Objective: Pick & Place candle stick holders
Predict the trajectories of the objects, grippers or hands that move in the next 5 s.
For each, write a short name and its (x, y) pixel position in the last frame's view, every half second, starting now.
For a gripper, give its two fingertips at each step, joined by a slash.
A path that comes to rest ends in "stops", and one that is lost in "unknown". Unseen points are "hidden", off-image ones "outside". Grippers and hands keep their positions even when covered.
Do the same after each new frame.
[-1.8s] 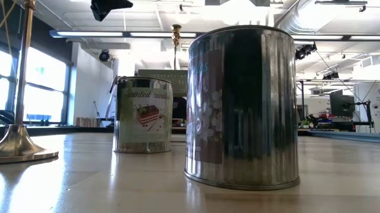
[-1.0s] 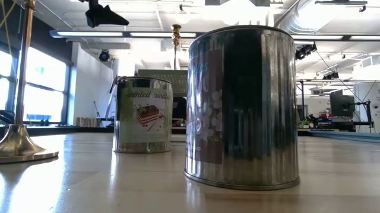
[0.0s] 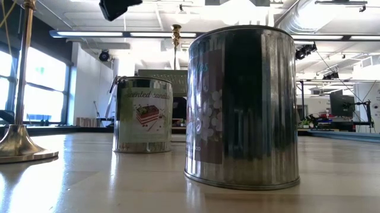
robot's left gripper: (141, 2)/outside (131, 28)/outside (130, 55)/(140, 29) (132, 60)/(139, 35) (134, 61)/(144, 33) (135, 68)/(146, 44) (135, 78)/(145, 58) (138, 79)/(148, 60) (143, 79)/(153, 59) (140, 87)/(149, 71) (143, 92)/(151, 76)

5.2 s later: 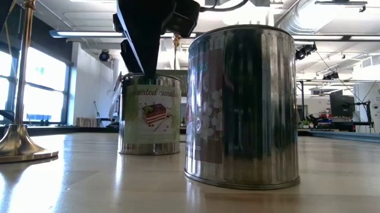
metal candle tin with green cake label: (150, 114) (153, 114) (160, 114) (163, 114) (164, 113) (171, 113) (191, 114) (196, 114) (199, 115) stops
robot's left gripper: (145, 92)/(153, 75) (145, 108)/(150, 96) (148, 115)/(154, 103) (151, 115)/(159, 101) (150, 115)/(157, 100) (147, 126)/(153, 110) (155, 119)/(156, 116) (158, 118)/(158, 118) (162, 95)/(162, 95) (176, 39)/(176, 39) (174, 42)/(174, 42)

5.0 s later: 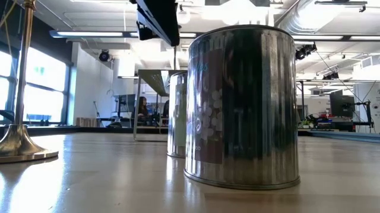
robot's left gripper: (175, 43)/(175, 43) (176, 45)/(176, 45) (176, 38)/(176, 38) (176, 32)/(175, 25) (179, 43)/(176, 13) (184, 57)/(186, 28) (189, 77)/(205, 46) (188, 76)/(200, 41) (183, 6)/outside outside outside

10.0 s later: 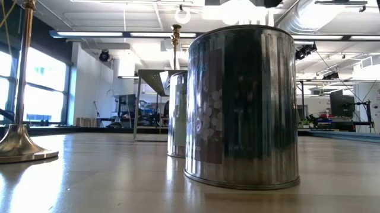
metal candle tin with brown floral label: (242, 108) (242, 108) (242, 108) (242, 108) (239, 107) (239, 107) (232, 106) (237, 107) (242, 106) (246, 18) (239, 6)
robot's right gripper: outside/(266, 8) outside/(259, 42) (218, 0)/(270, 54) (213, 17)/(260, 60) (207, 28)/(255, 71) (209, 88)/(256, 107) (171, 84)/(230, 108) (195, 94)/(240, 109) (211, 96)/(245, 105) outside/(258, 5) outside

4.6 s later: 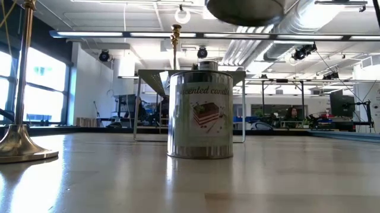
metal candle tin with brown floral label: (247, 0) (237, 8) (227, 16) (220, 31) (213, 55) (212, 63) stops
robot's right gripper: outside outside outside/(230, 8) (209, 25)/(226, 34) (203, 52)/(218, 57) (205, 63)/(220, 65) (204, 62)/(220, 64) (203, 54)/(220, 58) (220, 9)/(239, 19) outside outside

